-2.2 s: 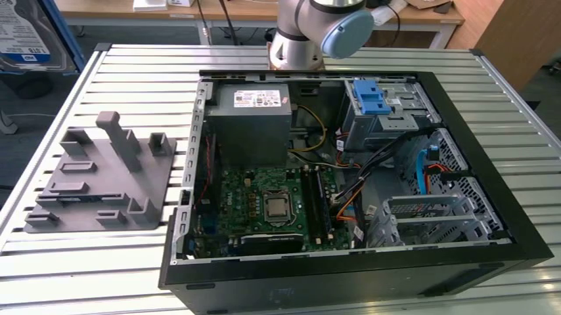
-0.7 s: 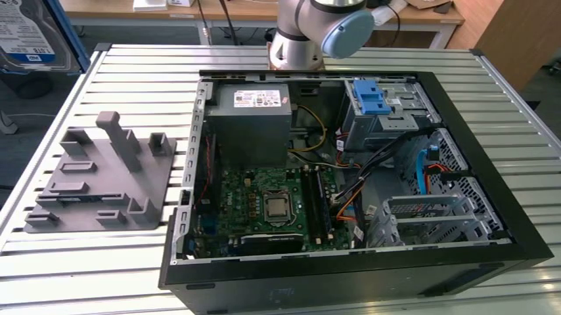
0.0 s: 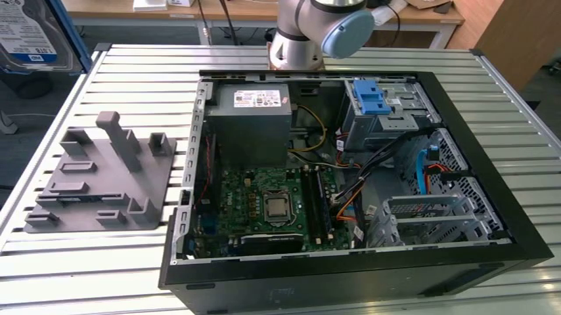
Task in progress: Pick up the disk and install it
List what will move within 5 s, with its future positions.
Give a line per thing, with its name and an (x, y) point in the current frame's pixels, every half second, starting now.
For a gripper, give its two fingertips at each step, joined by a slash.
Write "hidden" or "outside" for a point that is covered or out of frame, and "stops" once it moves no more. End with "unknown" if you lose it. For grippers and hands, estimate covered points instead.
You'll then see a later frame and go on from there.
hard disk in blue caddy: (19, 17) (21, 17) (24, 17) (26, 17) (32, 17) (37, 17) (44, 17) (53, 17) (60, 17) (70, 17) (80, 17)

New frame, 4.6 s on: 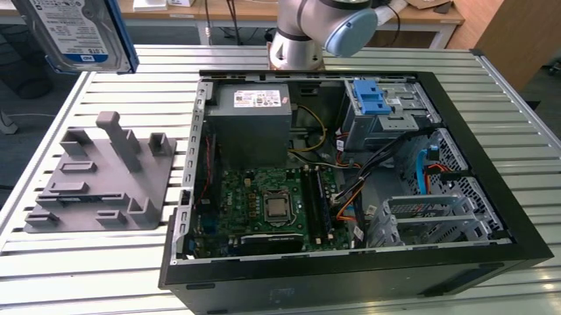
hard disk in blue caddy: (72, 17) (83, 17) (89, 17) (90, 19) (89, 24) (96, 26) (117, 27) (124, 30) (132, 33) (143, 36) (161, 37)
gripper: outside outside outside outside outside outside outside outside/(83, 1) outside/(82, 8) outside/(97, 10) outside/(119, 11)

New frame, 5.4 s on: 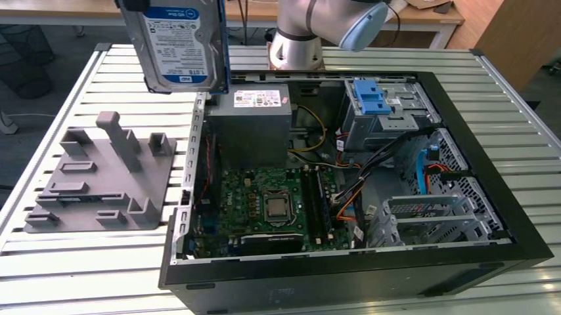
hard disk in blue caddy: (176, 37) (192, 37) (204, 37) (212, 37) (214, 37) (221, 37) (232, 37) (241, 38) (250, 39) (259, 39) (268, 39)
gripper: outside/(138, 11) (164, 0)/(159, 12) (182, 1)/(178, 12) (184, 1)/(180, 12) (184, 1)/(180, 12) (191, 1)/(187, 13) (202, 2)/(199, 13) (214, 3)/(212, 14) (225, 3)/(223, 15) (233, 4)/(232, 15) (241, 4)/(240, 16)

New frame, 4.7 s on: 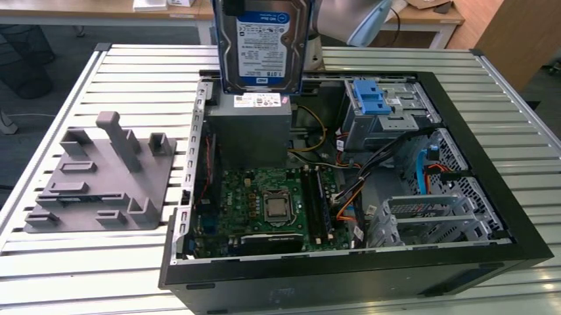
hard disk in blue caddy: (262, 39) (273, 39) (279, 40) (283, 41) (287, 41) (287, 42) (287, 42) (287, 42) stops
gripper: (236, 4)/(235, 15) (243, 4)/(243, 16) (252, 5)/(252, 16) (258, 6)/(258, 17) (259, 6)/(259, 17) (259, 7)/(259, 18) stops

